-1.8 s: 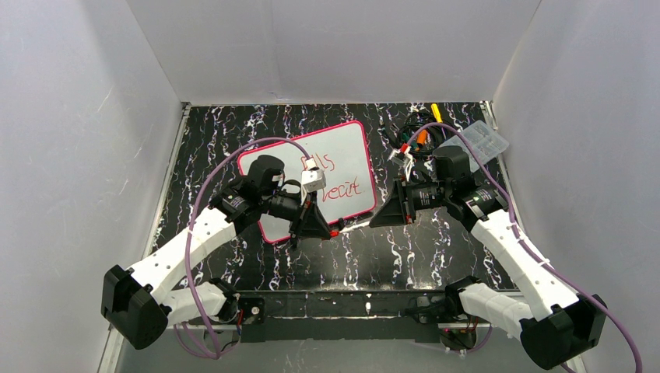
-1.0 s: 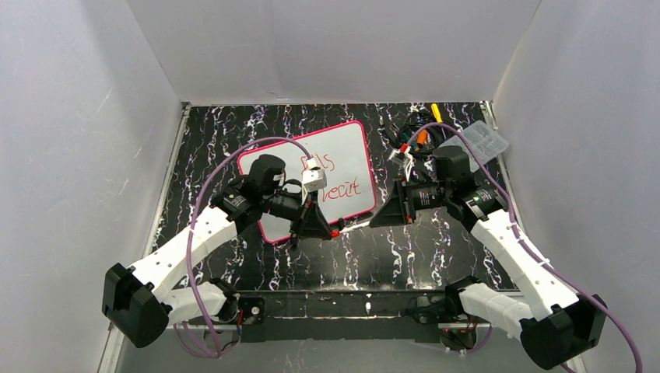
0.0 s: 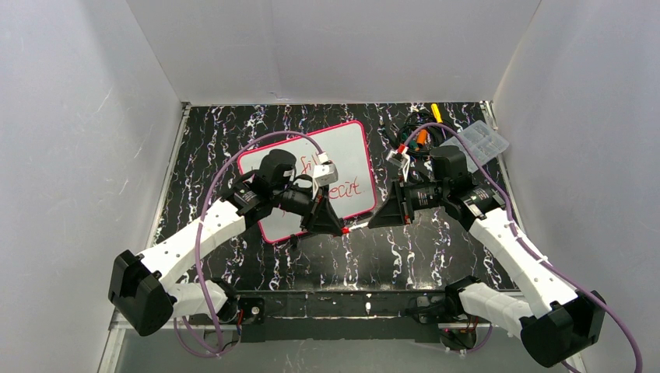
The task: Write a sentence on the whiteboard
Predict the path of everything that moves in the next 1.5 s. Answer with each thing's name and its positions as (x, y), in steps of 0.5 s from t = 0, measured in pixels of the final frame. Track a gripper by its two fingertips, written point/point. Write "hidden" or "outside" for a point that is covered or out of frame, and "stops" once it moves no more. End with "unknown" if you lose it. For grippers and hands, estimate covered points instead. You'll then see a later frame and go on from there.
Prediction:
robot's left gripper: (343, 230)/(343, 232) (348, 235)/(348, 237) (332, 205)/(341, 225) (272, 167)/(299, 179)
robot's right gripper: (368, 224)/(368, 223) (368, 228)/(368, 227) (369, 231)/(370, 231) (380, 222)/(390, 221)

